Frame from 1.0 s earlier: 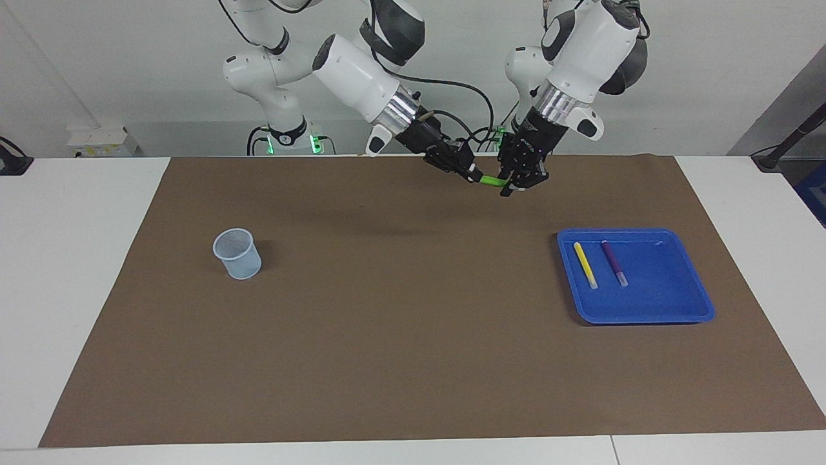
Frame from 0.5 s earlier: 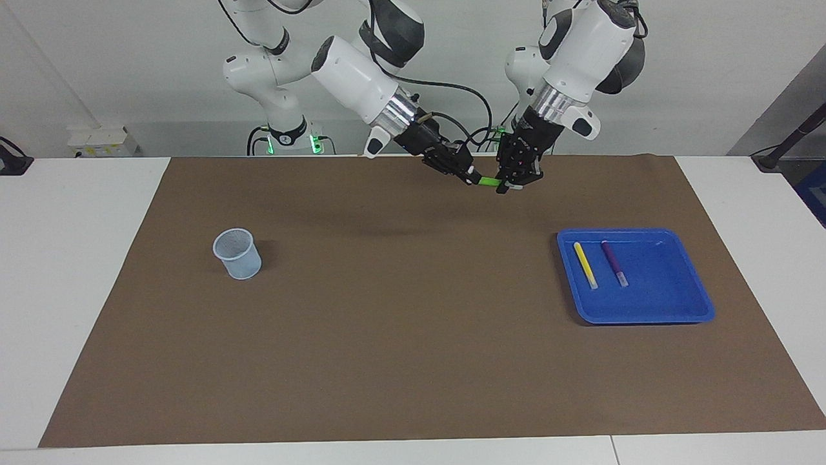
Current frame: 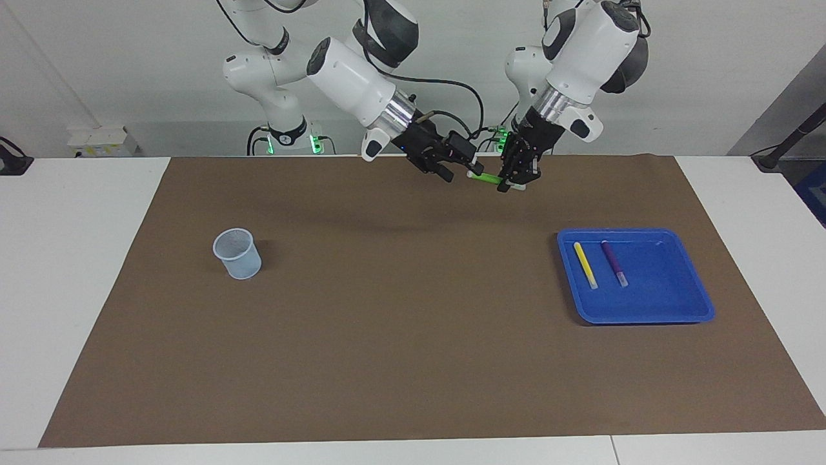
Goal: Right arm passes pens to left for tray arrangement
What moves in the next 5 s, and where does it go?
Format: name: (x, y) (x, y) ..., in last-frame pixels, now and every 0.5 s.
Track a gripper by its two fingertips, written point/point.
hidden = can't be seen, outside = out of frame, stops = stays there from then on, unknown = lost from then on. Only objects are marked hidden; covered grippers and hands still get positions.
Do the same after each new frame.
green pen: (496, 181) (538, 172) (588, 162) (630, 162) (640, 187) (645, 221) (642, 239) (636, 255) (635, 262) stops
robot's left gripper: (501, 191)/(499, 186) (539, 184)/(540, 179) (593, 169)/(598, 167) (623, 170)/(630, 169) (640, 206)/(647, 205) (642, 232)/(648, 232) (635, 259)/(641, 258) (631, 263)/(646, 261) (626, 261)/(658, 259) (634, 257)/(666, 254) (649, 255)/(682, 251)
robot's right gripper: (454, 179)/(481, 173) (378, 196)/(414, 182) (309, 199)/(348, 185) (270, 193)/(313, 180) (262, 200)/(306, 187) (261, 206)/(304, 194) (252, 201)/(296, 190) (209, 195)/(257, 186) (203, 194)/(251, 187) (205, 190)/(253, 183) (216, 186)/(263, 178)

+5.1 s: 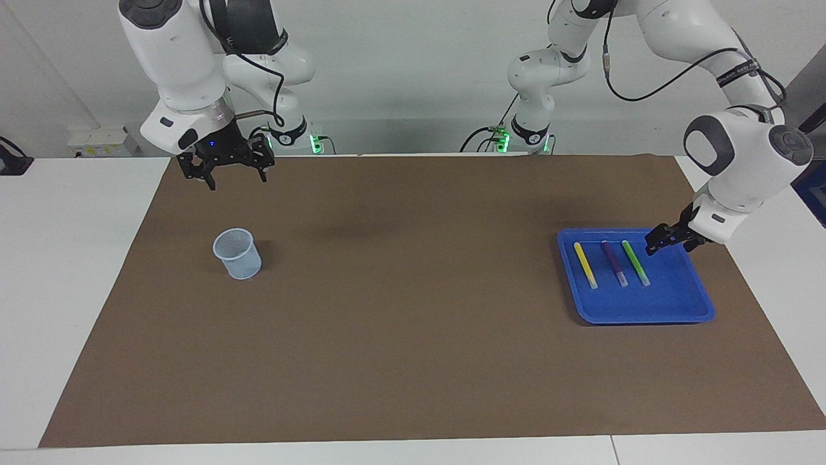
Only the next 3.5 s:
robot's left gripper: (650, 253)/(686, 249) (644, 238)/(683, 234) (632, 196)/(674, 194) (624, 158)/(666, 157) (614, 150)/(656, 149) (616, 159)/(656, 157) stops
robot's right gripper: (215, 186)/(262, 179) (214, 186)/(262, 179) (208, 186)/(256, 180) (211, 186)/(259, 179) (203, 191)/(251, 185) stops

